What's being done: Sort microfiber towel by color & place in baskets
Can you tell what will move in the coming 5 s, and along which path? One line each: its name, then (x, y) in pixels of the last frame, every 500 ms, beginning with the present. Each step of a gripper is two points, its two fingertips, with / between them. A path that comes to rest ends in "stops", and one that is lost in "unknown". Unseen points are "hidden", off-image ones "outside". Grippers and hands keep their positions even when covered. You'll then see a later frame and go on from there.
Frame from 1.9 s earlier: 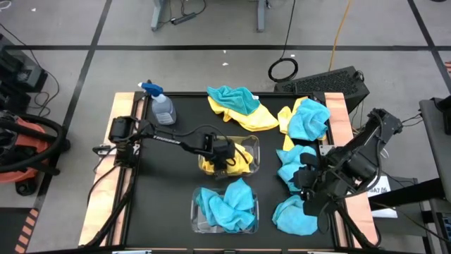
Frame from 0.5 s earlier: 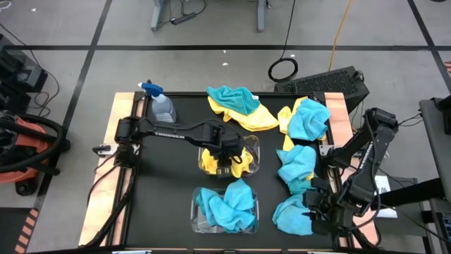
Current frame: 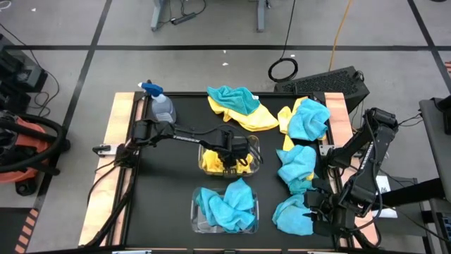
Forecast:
blue microfiber towel: (295, 215) (295, 215) (295, 215) (294, 215) (289, 213) (283, 211) (275, 207) (257, 202) (245, 206) (236, 208) (234, 209)
robot's left gripper: (231, 163)/(231, 164) (233, 161)/(234, 165) (232, 160)/(232, 169) (228, 160)/(228, 170) (222, 163)/(221, 174) (215, 158)/(213, 170) (212, 157)/(210, 170) (212, 155)/(211, 168) (212, 152)/(212, 165) (212, 149)/(212, 162) (212, 148)/(212, 161)
robot's right gripper: (304, 214)/(304, 204) (301, 214)/(301, 203) (298, 224)/(298, 208) (297, 226)/(297, 211) (295, 221)/(295, 216) (292, 213)/(292, 213) (278, 207)/(278, 206) (258, 202)/(258, 202) (242, 214)/(242, 213) (233, 208)/(233, 207) (231, 209)/(230, 208)

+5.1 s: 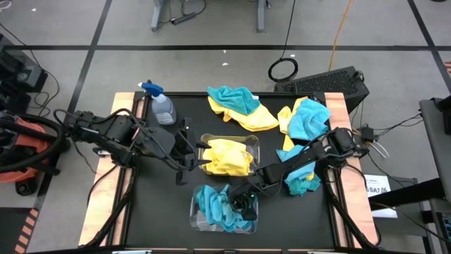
blue microfiber towel: (296, 164) (296, 164) (296, 164) (296, 164) (293, 168) (290, 172) (287, 176) (288, 173) (283, 170) (280, 169) (279, 169)
yellow microfiber towel: (297, 159) (297, 159) (297, 159) (297, 159) (297, 161) (297, 165) (296, 168) (297, 176) (293, 182) (290, 181) (289, 181)
teal microfiber towel: (302, 181) (302, 181) (302, 181) (302, 181) (301, 184) (300, 188) (298, 192) (296, 195) stops
robot's right gripper: (231, 209)/(231, 208) (234, 211)/(230, 201) (250, 193)/(247, 182) (288, 187)/(286, 176) (293, 186)/(292, 176) (293, 178)/(293, 172) (295, 176)/(295, 176) (308, 162)/(308, 162) (305, 168)/(305, 165) (296, 169)/(297, 162) (294, 173)/(297, 162)

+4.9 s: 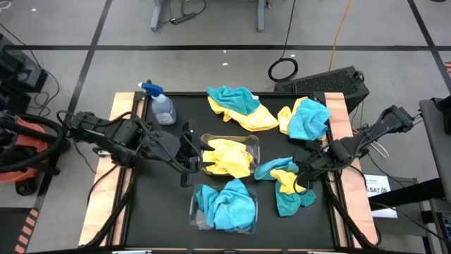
blue microfiber towel: (280, 169) (278, 169) (277, 161) (267, 154) (264, 151) (265, 147) (266, 147) (264, 159) (248, 179) (232, 198) (216, 218)
yellow microfiber towel: (290, 181) (288, 181) (288, 179) (286, 175) stops
robot's left gripper: (216, 150)/(216, 163) (218, 149)/(219, 162) (226, 152)/(227, 165) (245, 152)/(247, 165) (259, 146)/(261, 167) (261, 137)/(267, 157) (270, 143)/(272, 163) (267, 161)/(267, 163) (242, 194)/(242, 196) (221, 219)/(220, 221) (224, 226)/(223, 228)
robot's right gripper: (295, 173)/(298, 161) (293, 168)/(294, 166) (290, 157)/(290, 157) (285, 142)/(285, 142) (272, 146)/(272, 146) (267, 148)/(267, 147) (261, 152)/(261, 152) (260, 157)/(260, 155) (270, 178)/(268, 161) (281, 181)/(278, 167) (282, 183)/(279, 170)

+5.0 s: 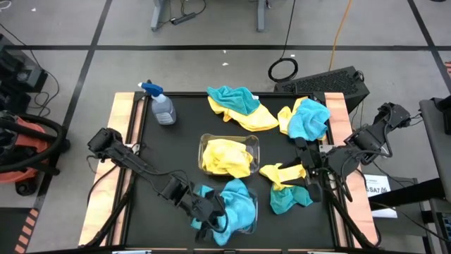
robot's left gripper: (224, 226)/(223, 228) (223, 220)/(223, 222) (213, 213)/(213, 215) (211, 214)/(212, 217) (212, 214)/(212, 226) (204, 207)/(205, 220) (207, 210)/(207, 214) (209, 216)/(209, 217) (205, 219)/(205, 221) (198, 215)/(199, 225) (198, 205)/(198, 215)
robot's right gripper: (282, 183)/(279, 170) (290, 195)/(285, 182) (292, 195)/(287, 182) (292, 192)/(287, 179) (295, 189)/(290, 176) (294, 186)/(289, 173) (293, 184)/(288, 170) (291, 181)/(287, 168) (291, 181)/(287, 168) (291, 182)/(287, 168) (289, 176)/(286, 163)

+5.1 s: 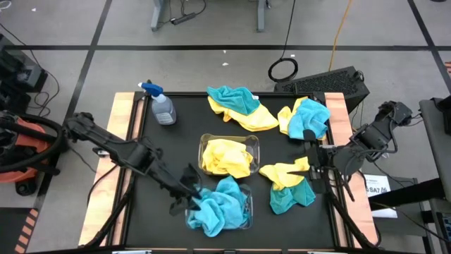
blue microfiber towel: (308, 120) (308, 120) (308, 120) (308, 120) (307, 122) (307, 125) (304, 124) (294, 114) (282, 114) (261, 135) (248, 151)
robot's left gripper: (201, 200)/(200, 211) (207, 174)/(206, 187) (208, 168)/(208, 181) (212, 161)/(212, 174) (212, 163)/(212, 176) (213, 163)/(212, 176) (213, 163)/(212, 177) (214, 159)/(214, 172) (218, 139)/(220, 152) (222, 126)/(226, 145) (240, 137)/(241, 154)
robot's right gripper: (287, 172)/(286, 158) (289, 149)/(293, 139) (300, 139)/(307, 132) (297, 127)/(305, 124) (299, 120)/(308, 117) (298, 124)/(306, 122) (298, 125)/(298, 125) (296, 106)/(296, 106) (286, 103)/(286, 103) (267, 126)/(267, 126) (248, 144)/(248, 144)

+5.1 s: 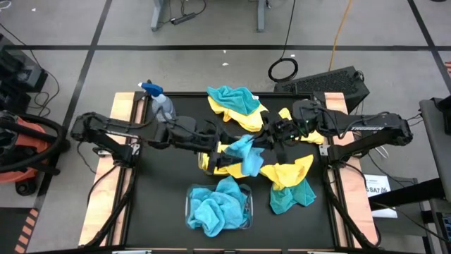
blue microfiber towel: (246, 154) (247, 153) (242, 166) (227, 196) (224, 209) (223, 210) (226, 211) stops
robot's left gripper: (243, 142)/(243, 159) (249, 149)/(250, 159) (246, 166)/(246, 167) (225, 205)/(224, 206) (223, 214)/(223, 214) (227, 207)/(227, 208) (226, 208)/(226, 209) (223, 209)/(224, 218) (222, 213)/(221, 224) (215, 215)/(214, 227) (216, 203)/(214, 216)
robot's right gripper: (247, 144)/(247, 144) (246, 140)/(246, 140) (250, 152)/(250, 150) (259, 168)/(256, 158) (267, 179)/(264, 169) (271, 187)/(267, 177) (281, 191)/(279, 180) (289, 192)/(286, 181) (291, 193)/(288, 182) (294, 197)/(291, 186) (294, 199)/(292, 187)

